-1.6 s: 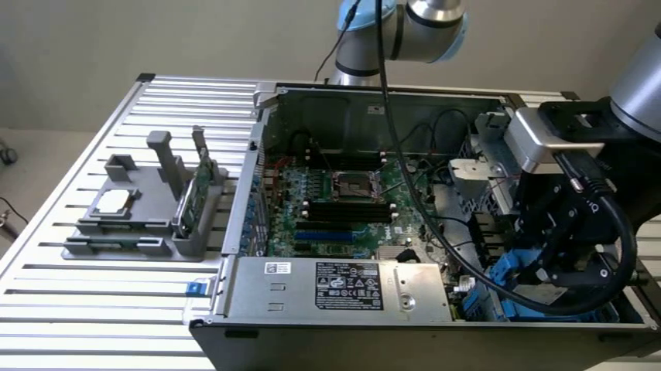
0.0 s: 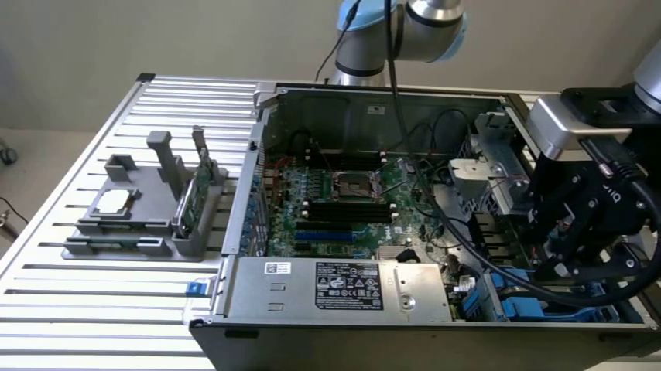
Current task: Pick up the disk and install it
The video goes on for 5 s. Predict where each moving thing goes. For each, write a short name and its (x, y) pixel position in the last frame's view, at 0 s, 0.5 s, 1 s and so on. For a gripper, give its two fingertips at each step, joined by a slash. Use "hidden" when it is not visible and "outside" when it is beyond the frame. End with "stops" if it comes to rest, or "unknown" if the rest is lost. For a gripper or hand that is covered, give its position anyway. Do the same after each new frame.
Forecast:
gripper: (524, 249)/(539, 281) (527, 245)/(542, 277) (529, 252)/(538, 270) (529, 252)/(538, 270) (529, 252)/(538, 270) (529, 252)/(538, 270) (530, 252)/(538, 270) (531, 251)/(538, 269) (533, 248)/(539, 267) (536, 245)/(541, 264) (540, 242)/(544, 260)

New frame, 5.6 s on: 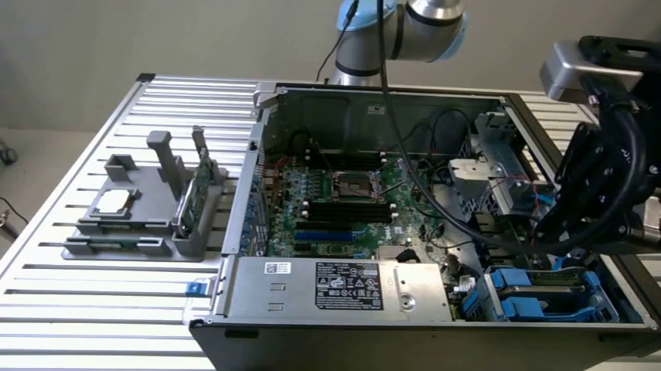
gripper: (543, 240)/(546, 257) (543, 239)/(545, 256) (544, 238)/(544, 255) (544, 238)/(543, 254) (545, 237)/(542, 253) (545, 235)/(541, 250) (545, 234)/(539, 248) stops

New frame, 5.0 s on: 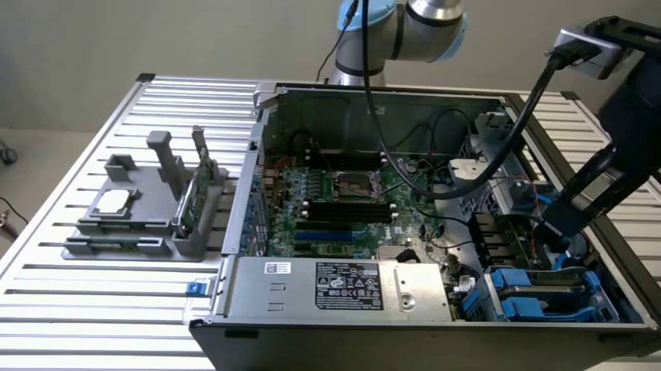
gripper: (550, 234)/(539, 245) (553, 234)/(541, 244) (556, 233)/(543, 243) (557, 234)/(544, 242) (558, 234)/(544, 242) (560, 235)/(544, 241) (561, 236)/(544, 241) (562, 237)/(544, 241) stops

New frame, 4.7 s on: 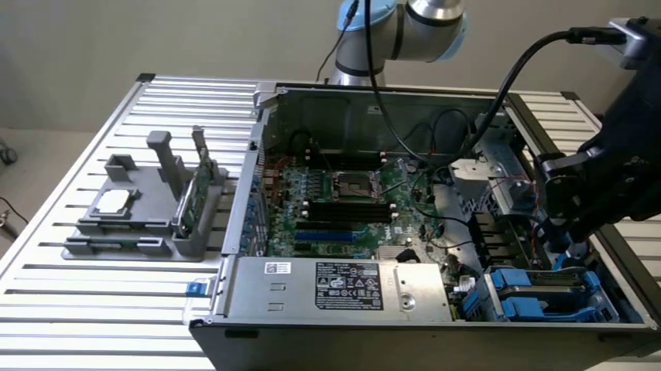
gripper: (565, 240)/(545, 240) (567, 242)/(545, 239) (568, 243)/(546, 239) (570, 242)/(548, 238) (576, 240)/(554, 236) (586, 238)/(564, 233) (598, 237)/(576, 232) (602, 238)/(580, 233) (600, 242)/(578, 235) (598, 245)/(575, 238) (595, 249)/(573, 240)

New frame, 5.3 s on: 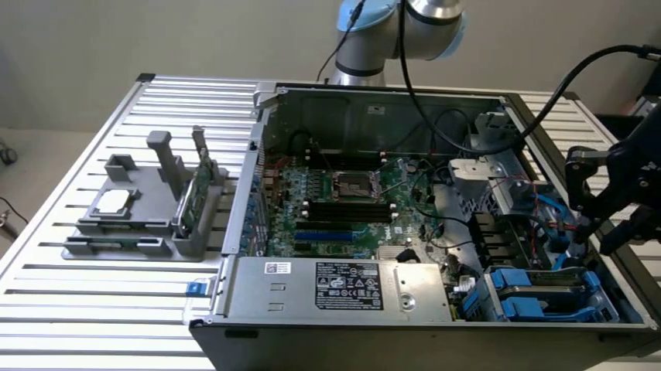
gripper: (594, 252)/(572, 243) (596, 258)/(574, 248) (599, 266)/(577, 255) (598, 272)/(577, 260) (597, 273)/(575, 260) (596, 273)/(575, 260) (595, 274)/(574, 260) (590, 268)/(570, 255) (587, 270)/(568, 256) stops

